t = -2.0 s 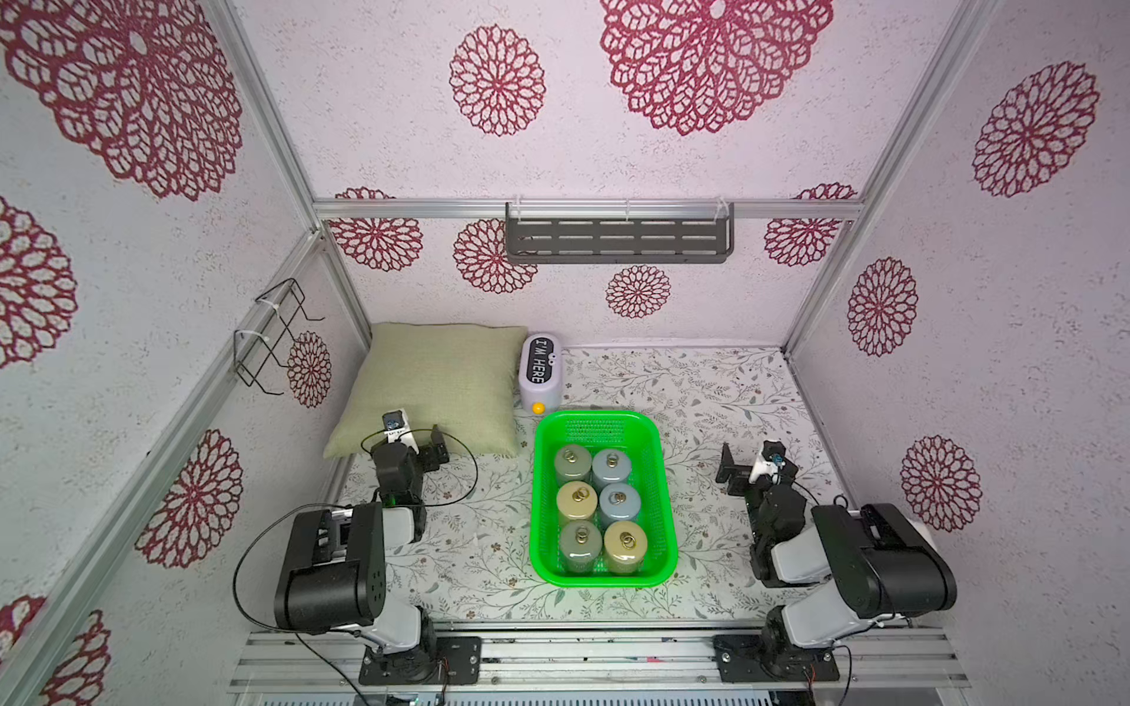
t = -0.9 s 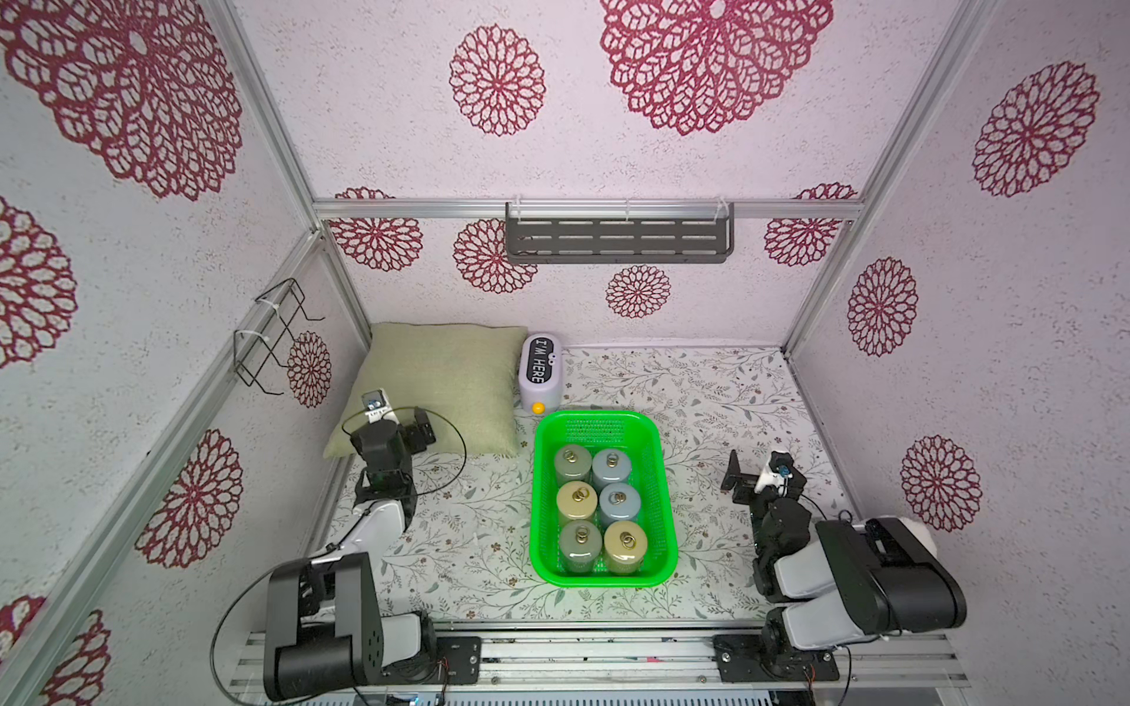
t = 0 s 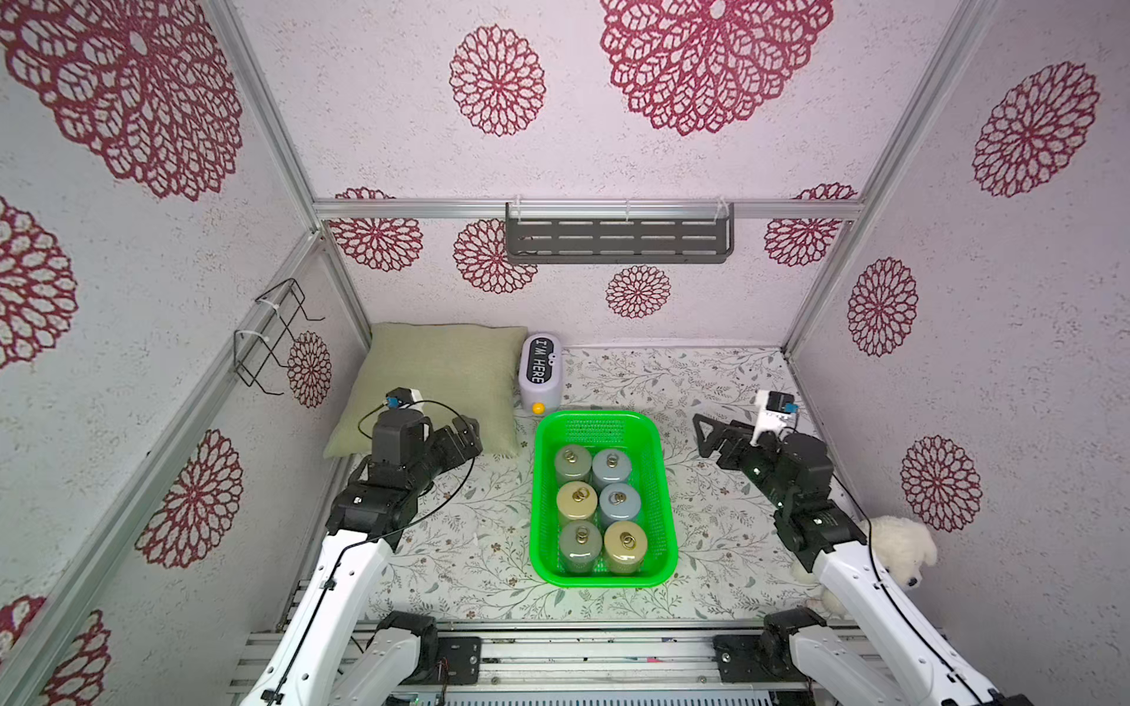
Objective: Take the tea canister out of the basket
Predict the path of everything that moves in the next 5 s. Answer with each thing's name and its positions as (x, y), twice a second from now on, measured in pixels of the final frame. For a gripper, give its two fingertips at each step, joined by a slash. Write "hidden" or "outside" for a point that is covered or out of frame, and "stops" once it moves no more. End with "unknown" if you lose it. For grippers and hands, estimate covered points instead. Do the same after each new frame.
robot's left gripper: (434, 443)/(475, 423) (477, 455)/(521, 444) (514, 445)/(561, 442) (529, 449)/(575, 453) (542, 457)/(586, 465) (546, 459)/(588, 469) stops
robot's right gripper: (695, 417)/(731, 423) (648, 441)/(684, 441) (653, 446)/(689, 443) (652, 452)/(686, 447) stops

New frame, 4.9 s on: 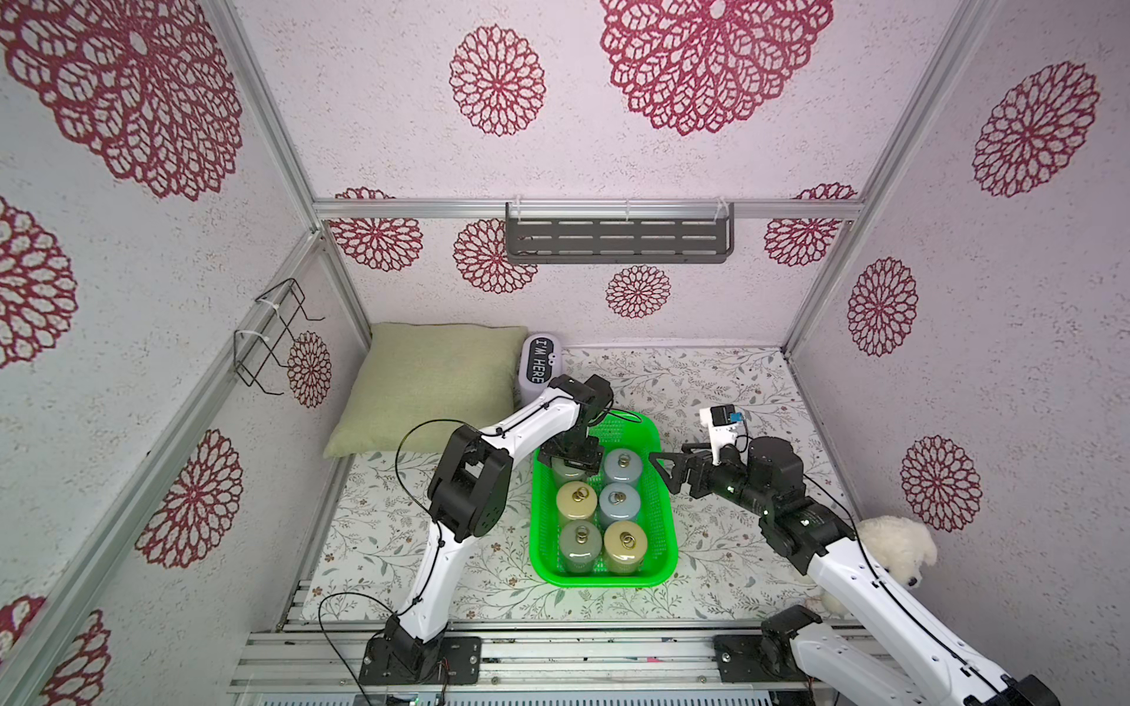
green tea canister: (570, 468) (562, 454) (544, 439) (503, 467) (496, 481) stops
robot's left gripper: (552, 465)/(587, 473) (545, 453)/(582, 462) (523, 432)/(565, 440) (474, 469)/(515, 470) (478, 478)/(517, 477) (479, 486)/(516, 484) (476, 483)/(520, 480) (471, 452)/(517, 444) (495, 471)/(541, 466) stops
robot's right gripper: (650, 456)/(682, 448) (649, 457)/(681, 448) (636, 465)/(664, 450) (629, 472)/(656, 454) (629, 471)/(656, 454) (629, 471)/(656, 454) (629, 470)/(657, 454) (622, 464)/(656, 454) (610, 444)/(651, 437) (597, 466)/(638, 453) (601, 475)/(640, 458)

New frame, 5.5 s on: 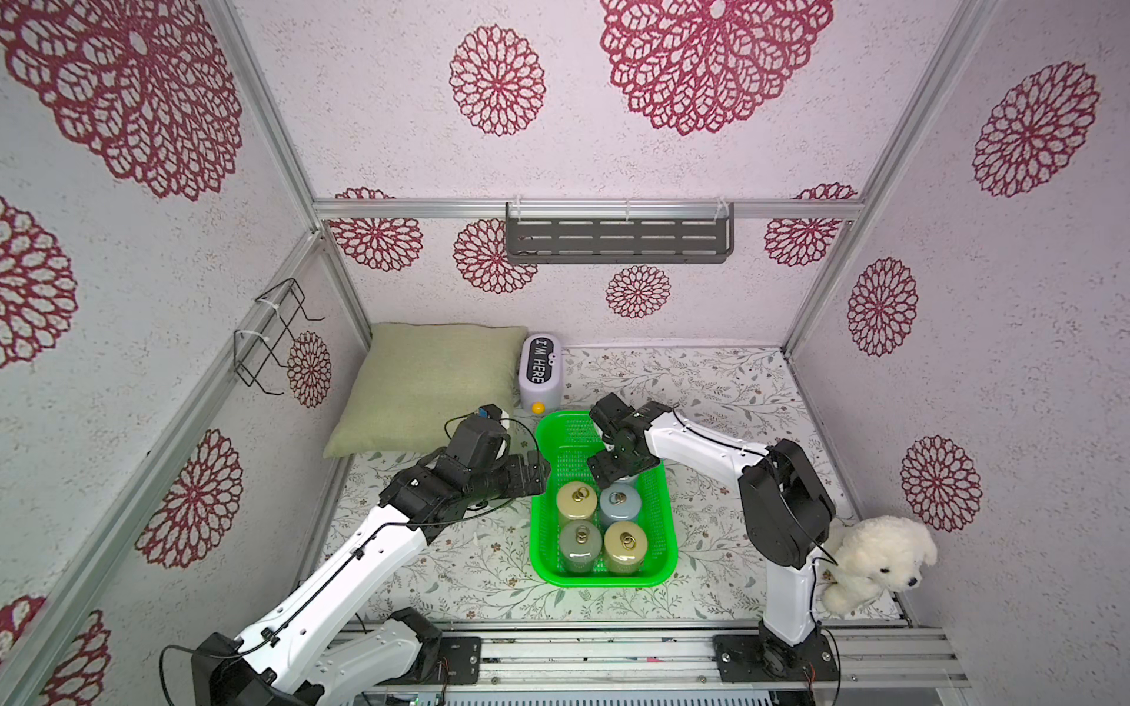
blue-grey tea canister: (621, 469) (621, 467) (629, 453) (661, 442) (701, 450) (692, 456) (689, 458) (689, 458) (690, 457) hidden hidden
robot's right gripper: (600, 480)/(636, 464) (601, 479)/(634, 464) (600, 459)/(635, 445) (645, 435)/(685, 427) (687, 443)/(727, 443) (678, 451)/(715, 451) (673, 452)/(710, 453) (672, 439)/(715, 443) (642, 434)/(687, 430) (612, 496)/(656, 480) (606, 514)/(648, 497)

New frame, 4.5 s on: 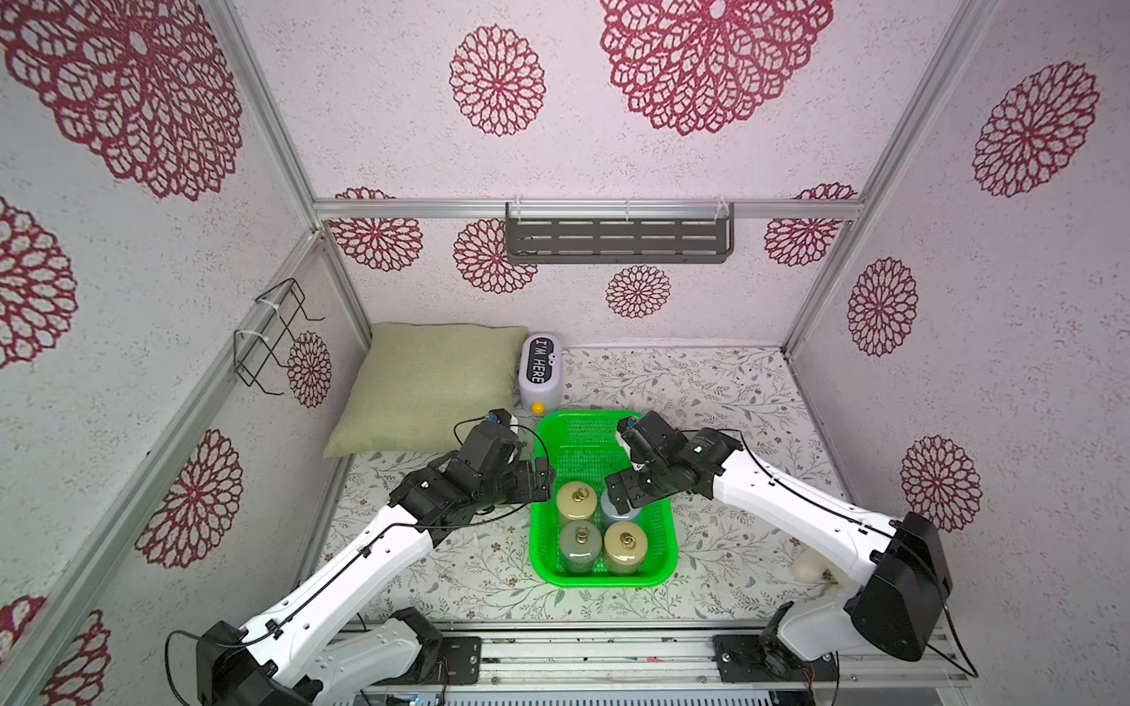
blue-grey tea canister: (620, 505) (620, 505) hidden hidden hidden (618, 489) (666, 460) (695, 476) (696, 496) (691, 502) (690, 504)
robot's right gripper: (611, 498)/(654, 482) (606, 515)/(647, 497) (601, 520)/(641, 502) (599, 522)/(635, 506) (599, 518)/(633, 503) (598, 496)/(634, 481) (637, 455)/(677, 449) (680, 470)/(722, 469) (680, 496)/(720, 496) (673, 503)/(711, 503) (673, 506)/(711, 506)

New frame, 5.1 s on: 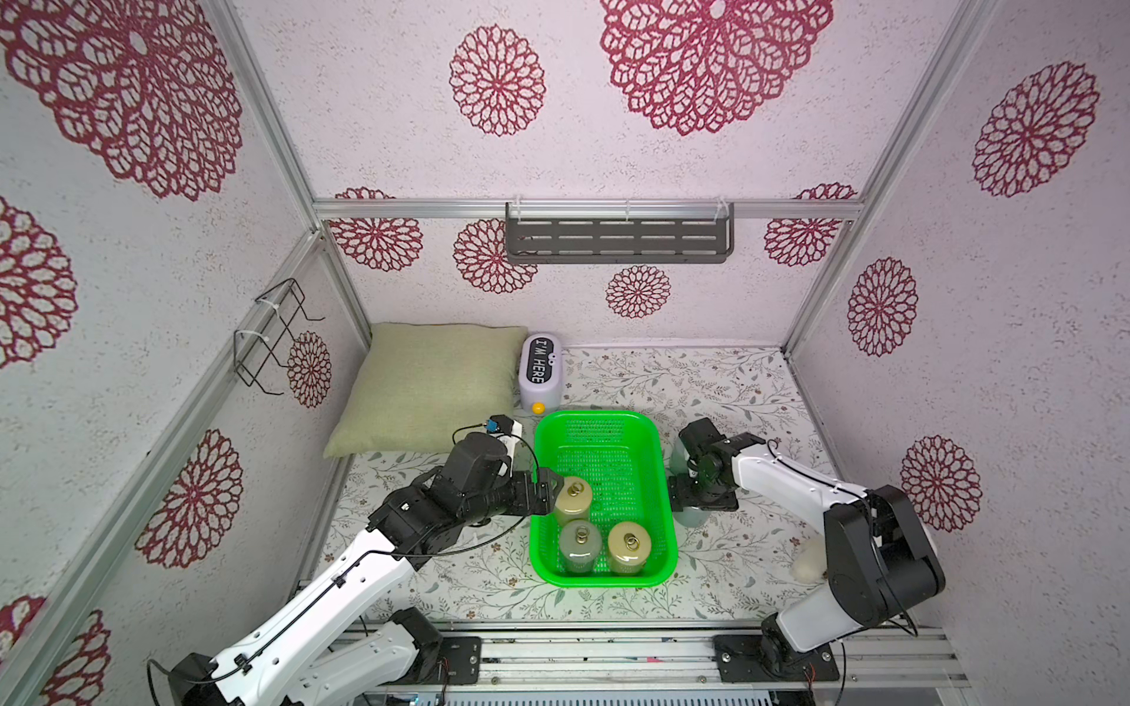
yellow tea canister: (572, 499) (569, 499) (569, 499) (569, 499) (569, 499) (569, 499) (569, 499) (569, 499) (571, 499) (567, 499) (556, 480)
robot's left gripper: (519, 481)/(563, 482) (517, 480)/(561, 481) (510, 478)/(556, 478) (516, 479)/(565, 480) (529, 494)/(577, 499) (540, 500)/(587, 506) (544, 505)/(590, 513) (548, 506)/(592, 514) (550, 506)/(593, 513) (546, 504)/(585, 511) (534, 477)/(577, 483)
robot's right gripper: (673, 506)/(711, 506) (670, 495)/(716, 497) (672, 459)/(717, 463) (654, 470)/(689, 471) (647, 474)/(677, 468) (642, 484)/(669, 475) (640, 486)/(666, 476) (640, 486)/(666, 476) (640, 486)/(666, 475) (640, 486)/(666, 476) (634, 493)/(658, 481)

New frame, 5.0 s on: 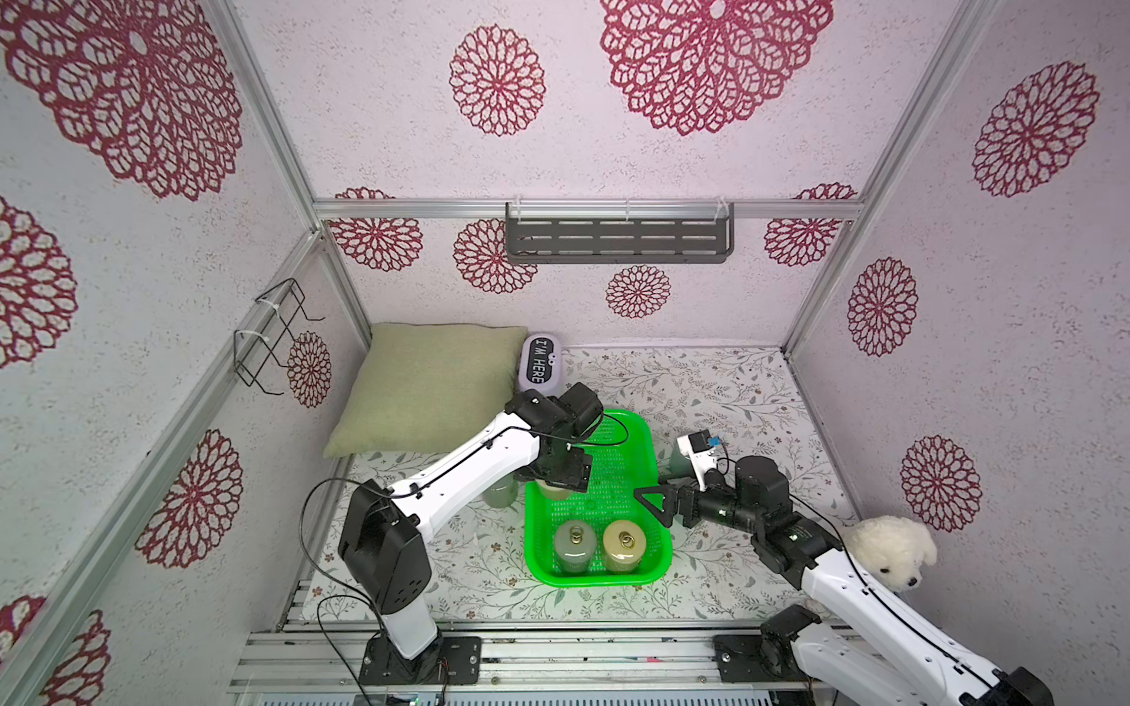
yellow tea canister: (556, 480) (508, 512) (493, 526) stops
robot's left gripper: (534, 477)/(577, 483) (487, 511)/(532, 515) (468, 533)/(512, 529) (478, 533)/(519, 528) (483, 527)/(523, 523) (477, 534)/(517, 527) (476, 536)/(516, 525) (475, 533)/(520, 521) (467, 521)/(514, 508) (478, 508)/(524, 501) (496, 507)/(539, 504)
robot's right gripper: (634, 493)/(658, 481) (603, 511)/(626, 494) (596, 509)/(619, 491) (594, 510)/(619, 493) (594, 510)/(619, 493) (594, 510)/(619, 493) (594, 510)/(619, 493) (595, 509)/(620, 492) (599, 505)/(628, 490) (610, 522)/(647, 506) (610, 558)/(650, 535)

